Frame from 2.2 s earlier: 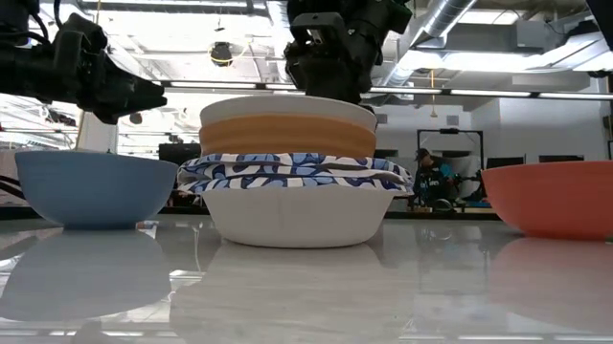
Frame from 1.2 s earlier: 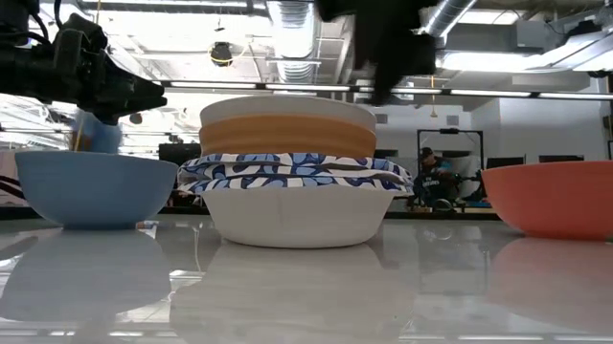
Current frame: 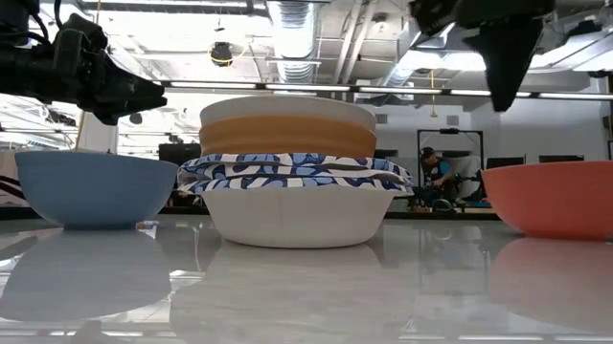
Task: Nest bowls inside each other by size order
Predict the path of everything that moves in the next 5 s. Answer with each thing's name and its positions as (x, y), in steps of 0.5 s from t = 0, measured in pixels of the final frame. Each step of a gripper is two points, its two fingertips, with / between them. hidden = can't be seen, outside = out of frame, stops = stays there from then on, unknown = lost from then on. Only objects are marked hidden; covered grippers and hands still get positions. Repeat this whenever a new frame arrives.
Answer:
red bowl: (569, 199) (569, 199) (569, 199) (569, 199) (560, 199) (520, 185) (437, 143) (349, 77) (308, 42) (292, 37) (297, 32)
robot's right gripper: (505, 110)/(509, 105) (538, 108)/(555, 114) (534, 155)/(545, 154) (516, 163)/(528, 165) (534, 200)/(544, 197) (515, 199)/(516, 199) (406, 132)/(406, 132) (331, 57)/(331, 57) (311, 15)/(311, 15) (308, 11)/(307, 11) (322, 1)/(321, 2)

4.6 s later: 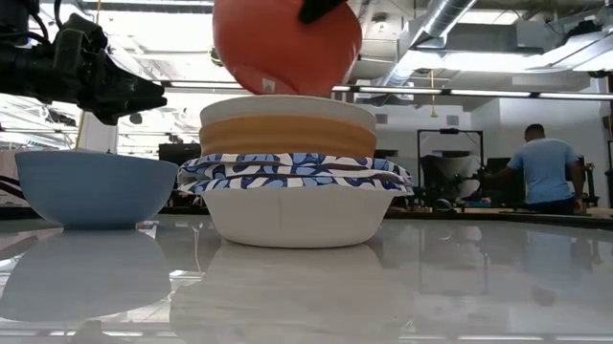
red bowl: (287, 38) (299, 31) (298, 45) (298, 60) (296, 67) (297, 66) (303, 76) (296, 88) (290, 96) (291, 99) (291, 101)
robot's right gripper: (306, 17)/(305, 18) outside (319, 19)/(319, 20) (329, 55)/(328, 56) (317, 52)/(316, 53) (316, 49)/(314, 52) (310, 56)/(307, 62) (308, 56)/(304, 69) (299, 26)/(289, 48) (292, 40)/(290, 44) (290, 43)/(289, 45)

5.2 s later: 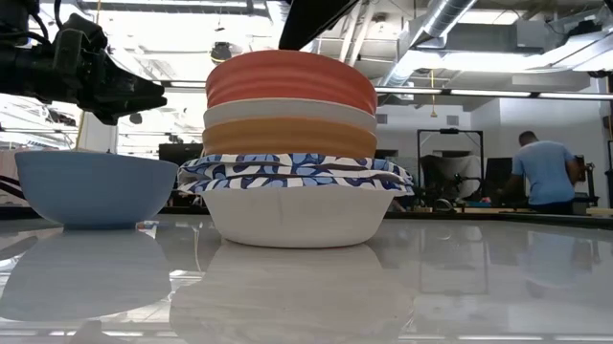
red bowl: (291, 101) (291, 101) (291, 101) (291, 103) (291, 112) stops
robot's right gripper: (289, 45)/(288, 47) (287, 49)/(287, 50) (287, 48)/(287, 49) (284, 67)/(283, 68) (275, 68)/(275, 69) outside outside/(148, 5) (101, 36)/(116, 44) (77, 61)/(95, 68) (125, 73)/(149, 82) (168, 115)/(191, 124)

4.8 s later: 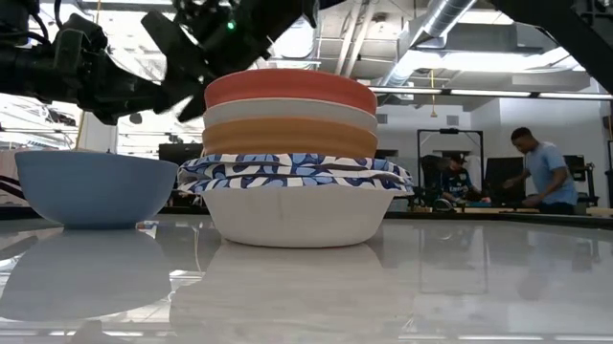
blue bowl: (97, 188) (97, 188) (97, 188) (97, 188) (108, 186) (112, 185) (112, 187) (120, 189) (141, 187) (161, 185) hidden
robot's right gripper: (159, 106)/(183, 115) (172, 117)/(195, 126) (164, 133)/(189, 141) (162, 151)/(186, 158) (160, 179)/(185, 185) (152, 148)/(177, 155) (181, 170)/(205, 174) (177, 172)/(197, 178) (195, 181)/(196, 181) (215, 184)/(215, 184) (266, 179)/(266, 179)

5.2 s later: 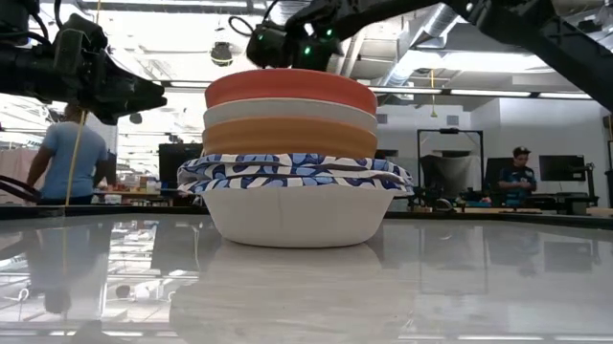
blue bowl: hidden hidden (350, 78) (404, 74) (410, 63) (337, 32) (325, 28) (311, 40) (297, 54) (296, 86) (295, 97)
robot's right gripper: (282, 164)/(283, 164) (320, 107)/(320, 107) (377, 67)/(377, 67) (440, 53)/(441, 53) (438, 74)/(439, 74) (360, 69)/(361, 70) (352, 57)/(353, 58) (334, 69)/(335, 69) (323, 80)/(323, 80) (326, 104)/(326, 105) (324, 102)/(328, 105)

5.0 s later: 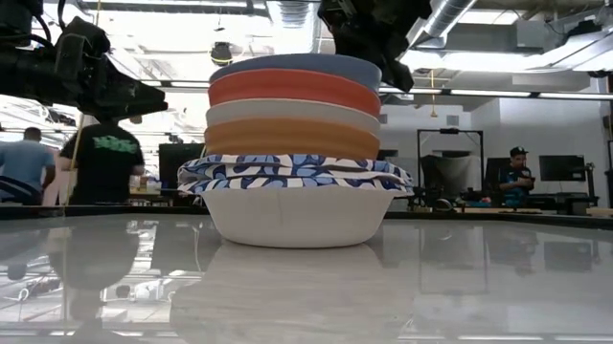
robot's right gripper: (324, 102)/(328, 105) (325, 100)/(329, 104) (326, 98)/(329, 102) (320, 94)/(334, 109) (353, 49)/(363, 71) (555, 54)/(559, 63) outside outside outside outside outside

